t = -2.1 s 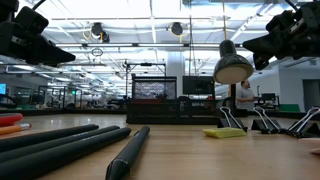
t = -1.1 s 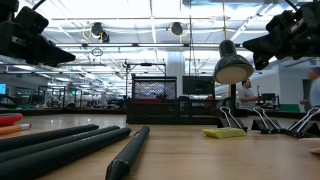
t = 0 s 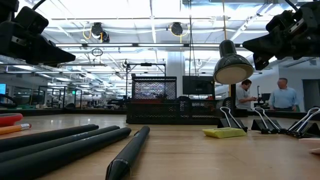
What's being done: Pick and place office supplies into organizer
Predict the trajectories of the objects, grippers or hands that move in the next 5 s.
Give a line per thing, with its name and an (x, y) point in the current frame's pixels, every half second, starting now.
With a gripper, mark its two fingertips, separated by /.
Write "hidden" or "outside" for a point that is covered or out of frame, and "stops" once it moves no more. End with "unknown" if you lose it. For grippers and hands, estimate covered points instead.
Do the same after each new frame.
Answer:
robot's left gripper: (76, 58)/(75, 58) (76, 58)/(75, 58) (76, 58)/(75, 58) (76, 58)/(75, 58) (76, 58)/(75, 58) (78, 47)/(77, 46) (78, 39)/(78, 38) (79, 35)/(78, 34) (79, 37)/(78, 36) (77, 36)/(76, 35) (82, 17)/(82, 15)

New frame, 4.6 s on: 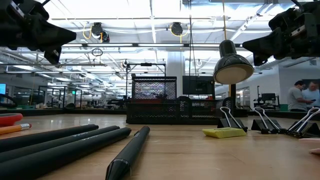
orange pencil: (9, 130) (9, 130) (9, 130) (9, 130) (9, 130) (9, 130) (9, 130) (9, 130) (14, 130) (24, 132) (55, 104)
orange pencil: hidden hidden hidden hidden hidden hidden hidden hidden hidden (40, 133) (57, 133)
robot's left gripper: (77, 36)/(76, 35) (86, 14)/(86, 13) (50, 29)/(50, 28) (0, 75)/(1, 74) (15, 92)/(19, 90) (20, 94)/(41, 83) outside/(6, 138) outside outside (16, 153)/(16, 154) (90, 101)/(90, 101)

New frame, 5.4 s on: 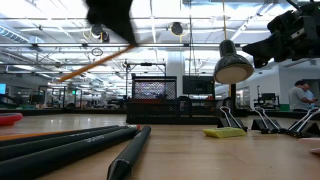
orange pencil: (104, 60) (160, 13) (176, 32) (171, 47) (175, 68) (174, 78) (168, 86) (164, 90) (163, 91) stops
robot's left gripper: (139, 44)/(139, 44) outside (182, 22)/(182, 22) (176, 33)/(176, 33) (183, 54)/(183, 54) (182, 61)/(183, 61) (178, 73)/(178, 73) (176, 77)/(177, 76) (176, 77)/(177, 76) (174, 69)/(176, 66) (149, 54)/(153, 51)

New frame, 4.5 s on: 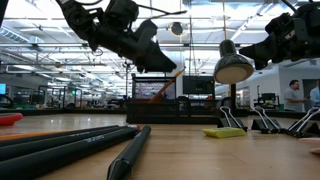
orange pencil: (61, 134) (61, 134) (61, 134) (60, 133) (59, 131) (57, 130) (56, 129) (54, 128) (54, 128) (55, 128) (82, 100)
robot's left gripper: (174, 69)/(176, 66) (149, 54)/(153, 51) (103, 72)/(106, 65) (67, 107)/(65, 99) (47, 141)/(40, 147) (35, 136)/(20, 147) (77, 111)/(74, 116) (105, 115)/(110, 115) (103, 134)/(106, 138) (103, 145)/(103, 147) (120, 123)/(120, 123)

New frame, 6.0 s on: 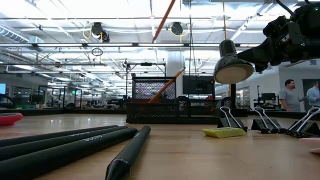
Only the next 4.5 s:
orange pencil: (170, 8) (161, 50) (158, 80) (158, 86) stops
robot's left gripper: outside (178, 32)/(178, 32) (175, 56)/(175, 56) (175, 69)/(176, 69) (176, 66)/(177, 63) (159, 40)/(161, 36) (134, 35)/(137, 28) (106, 105)/(110, 101) (98, 114)/(101, 109) (95, 139)/(97, 138)

